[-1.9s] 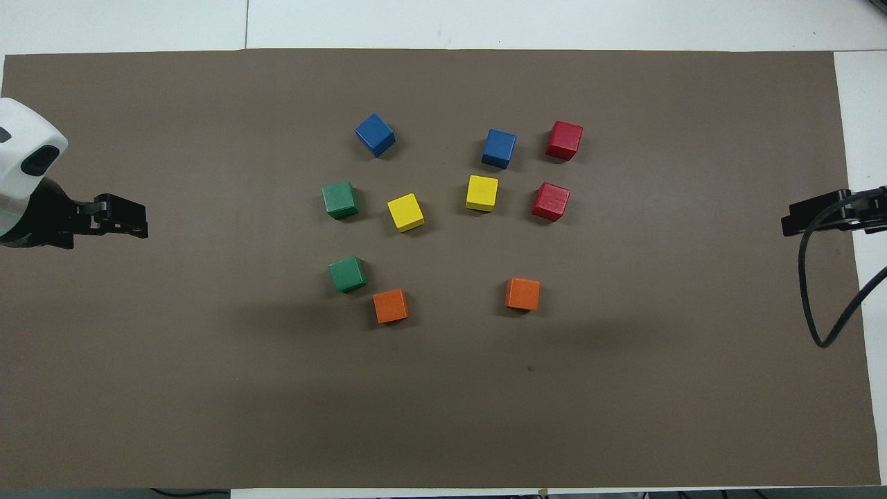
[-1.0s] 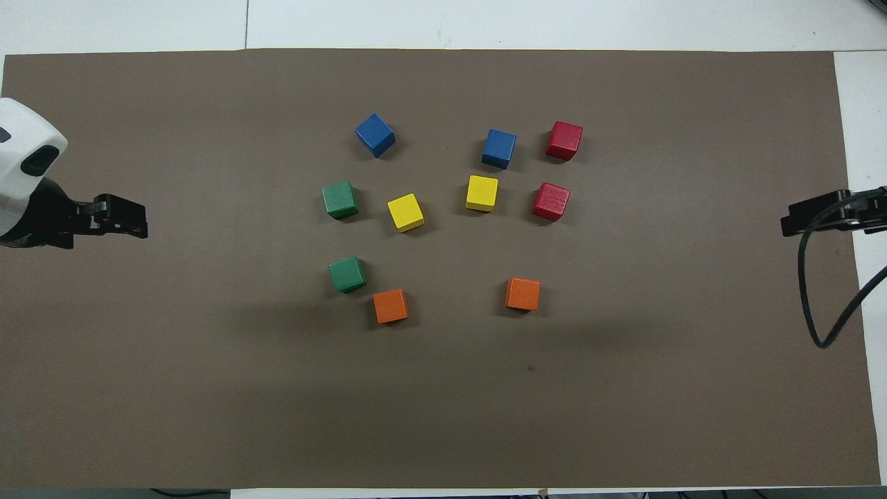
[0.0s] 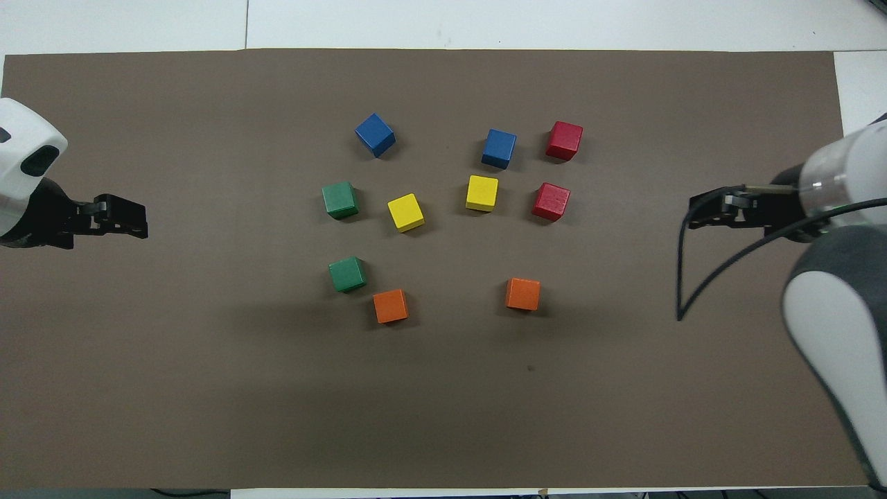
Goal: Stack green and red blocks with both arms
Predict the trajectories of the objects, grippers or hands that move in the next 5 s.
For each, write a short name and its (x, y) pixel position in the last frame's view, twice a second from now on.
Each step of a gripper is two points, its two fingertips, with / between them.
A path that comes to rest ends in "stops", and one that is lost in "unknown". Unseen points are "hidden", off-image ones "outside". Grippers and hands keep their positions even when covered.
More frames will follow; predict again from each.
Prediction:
green block: (346, 274) (346, 274) (346, 274) (346, 274) (346, 274) (346, 274) (346, 274) (346, 274) (351, 274) (220, 250) (177, 246)
red block: (550, 201) (550, 201) (550, 201) (550, 201) (550, 201) (550, 201) (550, 201) (550, 201) (575, 191) (703, 209) (723, 217)
robot's left gripper: (137, 232)/(67, 243) (137, 232)/(67, 243) (137, 232)/(67, 243) (141, 232)/(71, 242) (251, 218)/(189, 232) (342, 232)/(290, 247) (356, 252)/(309, 271) (366, 261)/(320, 279) (363, 270)/(337, 279) (229, 248)/(199, 250) (190, 245)/(162, 245)
robot's right gripper: (767, 229)/(696, 220) (647, 227)/(592, 209) (617, 219)/(569, 201) (596, 212)/(549, 193) (582, 198)/(537, 180) (580, 201)/(535, 183) (571, 202)/(537, 189) (560, 204)/(535, 195) (640, 185)/(609, 180) (729, 204)/(699, 205) (739, 214)/(710, 215)

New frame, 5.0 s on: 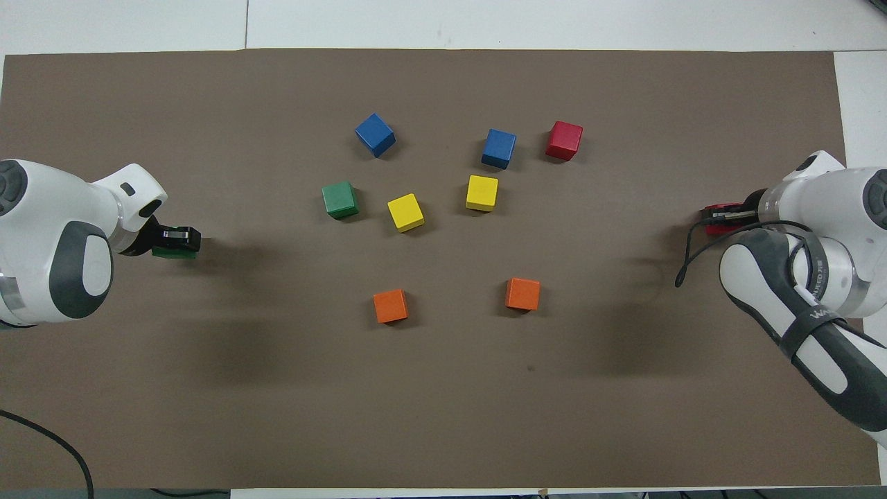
green block: (340, 200) (340, 200) (340, 200) (340, 200) (340, 200) (340, 200) (324, 200) (154, 227) (161, 235) (164, 239) (168, 243)
red block: (564, 140) (564, 140) (564, 140) (564, 140) (564, 140) hidden hidden (577, 141) (662, 144) (701, 154) (734, 199)
robot's left gripper: (192, 245)/(163, 245) (199, 250)/(171, 251) (204, 216)/(155, 224) (327, 161)/(279, 182) (357, 180)/(312, 198) (360, 199)/(326, 212) (264, 202)/(233, 209) (170, 237)/(138, 238) (178, 243)/(148, 243) (184, 250)/(154, 251) (187, 251)/(157, 252)
robot's right gripper: (738, 214)/(709, 216) (735, 215)/(707, 216) (749, 201)/(699, 205) (704, 156)/(647, 153) (604, 144)/(555, 130) (593, 136)/(546, 122) (588, 134)/(543, 120) (576, 133)/(550, 125) (645, 118)/(615, 117) (755, 162)/(724, 168) (754, 186)/(724, 193)

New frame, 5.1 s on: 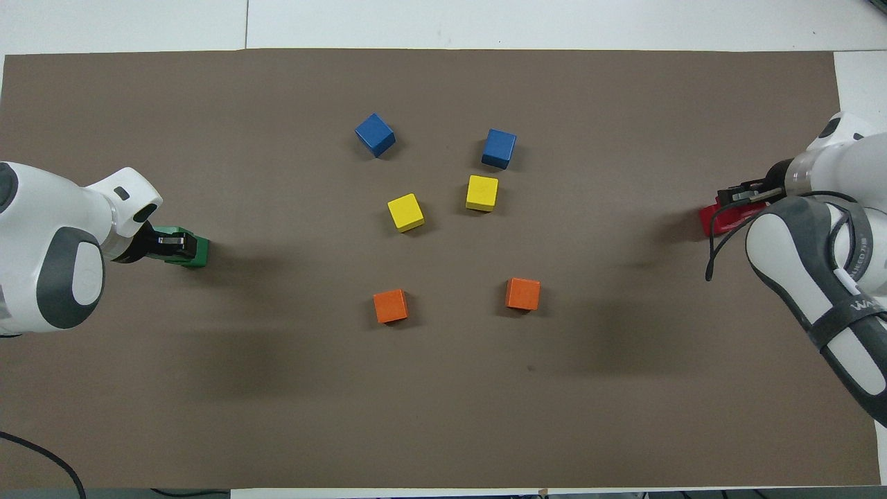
robot's left gripper: (188, 252)/(155, 253) (181, 238)/(127, 240) (147, 227)/(79, 229) (141, 240)/(72, 243) (133, 244)/(64, 249) (129, 248)/(59, 256) (121, 244)/(47, 251) stops
robot's right gripper: (754, 188)/(724, 195) (753, 193)/(723, 200) (754, 193)/(717, 201) (767, 180)/(715, 193) (791, 170)/(725, 190) (831, 208)/(759, 228) (843, 214)/(767, 225) (853, 207)/(776, 217) (861, 202)/(784, 211) (857, 202)/(780, 212) (862, 208)/(781, 220)

